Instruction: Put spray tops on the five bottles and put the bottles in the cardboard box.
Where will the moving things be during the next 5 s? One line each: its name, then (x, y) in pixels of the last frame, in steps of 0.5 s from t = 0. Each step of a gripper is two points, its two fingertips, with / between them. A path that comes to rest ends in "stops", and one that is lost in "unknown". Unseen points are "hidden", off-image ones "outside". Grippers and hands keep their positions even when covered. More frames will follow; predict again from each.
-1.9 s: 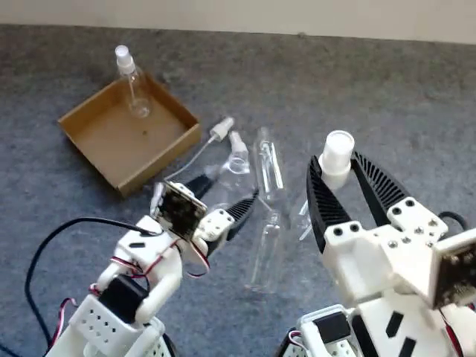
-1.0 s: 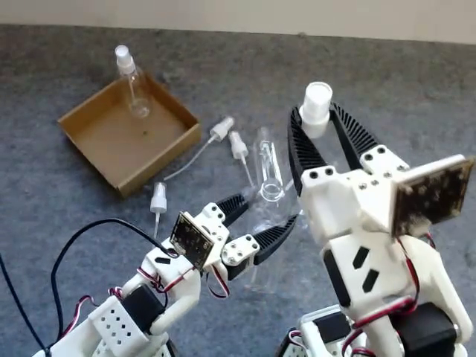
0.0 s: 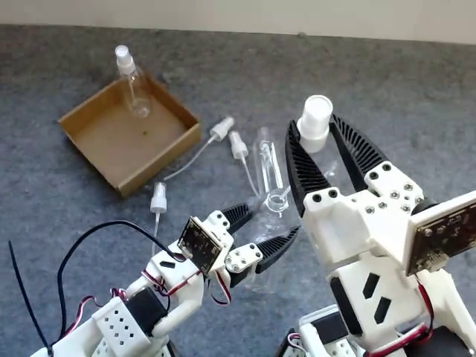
clear plastic bottle: (271, 221) (271, 221) (271, 221) (270, 220) (268, 218) (265, 215) (239, 192) (195, 159) (186, 150) (201, 158) (226, 174)
white spray top with tube: (311, 139) (297, 142) (278, 165) (277, 183) (289, 189) (278, 185) (245, 158) (192, 123) (178, 113) (193, 123) (220, 143)
left gripper: (257, 204)/(300, 226) (257, 204)/(300, 227) (257, 204)/(300, 227) (256, 203)/(299, 227) (255, 202)/(297, 226) (252, 200)/(293, 224) (223, 178)/(267, 193) (175, 150)/(226, 151) (163, 142)/(216, 138) (177, 148)/(231, 146) (203, 160)/(257, 162)
right gripper: (292, 120)/(331, 115) (278, 128)/(313, 121) (262, 162)/(293, 152) (264, 187)/(296, 175) (279, 193)/(316, 183) (278, 199)/(304, 185) (279, 210)/(300, 195) (273, 214)/(285, 207) (264, 205)/(272, 201) (246, 209)/(253, 204) (223, 222)/(231, 215)

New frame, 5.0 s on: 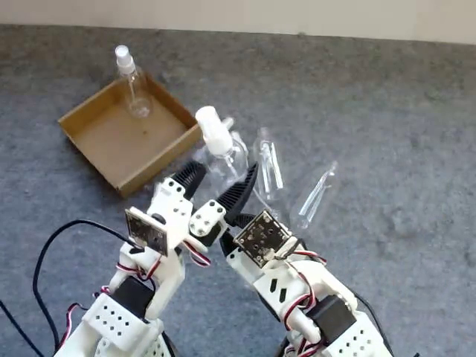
clear plastic bottle: (226, 174) (230, 182) (234, 186) (235, 188) (236, 189) (238, 190) (241, 194) (242, 195) (208, 180) (153, 155) (107, 133)
white spray top with tube: (220, 143) (232, 149) (237, 152) (237, 153) (239, 154) (240, 157) (243, 162) (241, 169) (203, 156) (143, 130) (94, 106)
left gripper: (203, 160)/(257, 162) (211, 167)/(265, 173) (215, 172)/(267, 178) (215, 173)/(267, 180) (217, 174)/(269, 181) (219, 175)/(271, 183) (223, 178)/(274, 187) (223, 179)/(275, 189) (186, 167)/(239, 171) (126, 146)/(181, 142) (79, 126)/(132, 116)
right gripper: (223, 222)/(231, 215) (231, 219)/(239, 212) (233, 218)/(241, 212) (241, 214)/(248, 208) (236, 216)/(244, 209) (234, 217)/(242, 210) (239, 213)/(248, 207) (252, 207)/(259, 202) (258, 203)/(266, 199) stops

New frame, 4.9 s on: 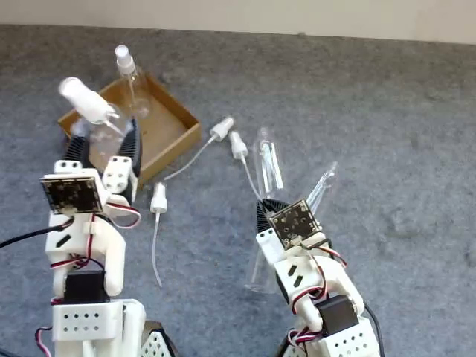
clear plastic bottle: (109, 135) (102, 122) (95, 108) (93, 108) (92, 111) (92, 115) (93, 116) (94, 116) (94, 116) (94, 118) (94, 121)
white spray top with tube: (95, 109) (87, 92) (79, 76) (75, 76) (72, 81) (70, 86) (72, 86) (75, 86) (75, 86) (79, 89) (80, 93)
left gripper: (79, 129)/(134, 118) (77, 114)/(123, 107) (76, 100)/(112, 95) (75, 98)/(107, 94) (73, 101)/(104, 95) (72, 103)/(101, 96) (72, 102)/(103, 96) (73, 101)/(106, 96) (74, 101)/(106, 96) (74, 101)/(115, 96) (74, 104)/(119, 101)

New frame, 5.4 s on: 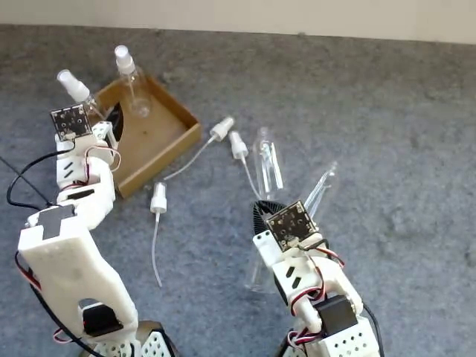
clear plastic bottle: (266, 253) (266, 253) (266, 253) (266, 253) (266, 253) (266, 253) (266, 253) (267, 253) (265, 253) (261, 250) (258, 238)
left gripper: (74, 106)/(119, 102) (70, 100)/(117, 97) (91, 126)/(140, 125) (111, 153)/(164, 154) (139, 182)/(193, 186) (193, 220)/(243, 232) (224, 234)/(270, 249) (240, 233)/(283, 247) (246, 240)/(286, 253) (247, 245)/(278, 255) (245, 232)/(277, 244)
right gripper: (254, 203)/(262, 200) (254, 203)/(262, 200) (263, 200)/(270, 198) (272, 198)/(279, 195) (287, 199)/(293, 197) (326, 214)/(332, 212) (342, 219)/(348, 217) stops

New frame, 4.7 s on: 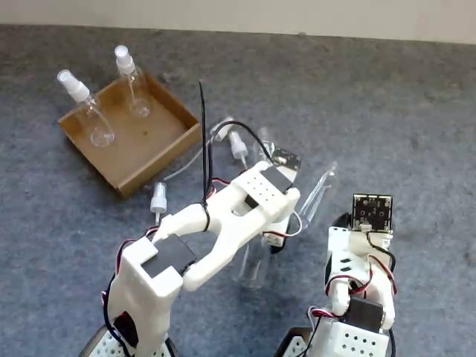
clear plastic bottle: (260, 248) (257, 232) (200, 197) (161, 200) (154, 173) (161, 150) (168, 176) (192, 176) (187, 175) (182, 173) (177, 171)
left gripper: (247, 244)/(274, 253) (244, 225)/(280, 238) (184, 185)/(232, 192) (143, 186)/(198, 191) (135, 161)/(181, 162) (141, 144)/(189, 141) (146, 166)/(199, 169) (174, 165)/(224, 167) (168, 165)/(217, 166) (161, 165)/(211, 164) (156, 165)/(206, 163)
right gripper: (343, 215)/(349, 213) (343, 215)/(349, 213) (336, 213)/(342, 212) (333, 213)/(339, 212) (312, 217)/(318, 215) (303, 213)/(309, 210) (303, 212)/(309, 210) (287, 203)/(297, 199) (265, 179)/(278, 175) (242, 156)/(260, 150) (228, 144)/(249, 138)

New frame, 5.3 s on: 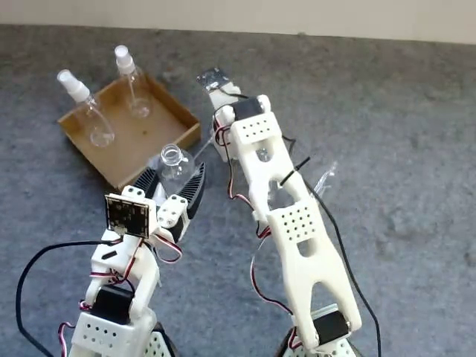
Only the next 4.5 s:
clear plastic bottle: (176, 170) (176, 170) (196, 179) (226, 200) (251, 218) (264, 233) (272, 247) stops
white spray top with tube: hidden hidden hidden (274, 68) (328, 93) (338, 155) (318, 135) (303, 141) (293, 140) (295, 143)
left gripper: (154, 164)/(204, 161) (154, 164)/(204, 161) (176, 173)/(225, 174) (208, 187)/(257, 197) (234, 202)/(283, 222) (246, 213)/(292, 239) (257, 228)/(303, 257) stops
right gripper: (228, 149)/(248, 143) (230, 149)/(245, 144) (244, 106)/(261, 101) (254, 62)/(287, 52) (305, 78)/(344, 65) (317, 136)/(355, 126) (300, 114)/(337, 110) (287, 120)/(322, 116) (275, 120)/(311, 115) (277, 122)/(314, 117)

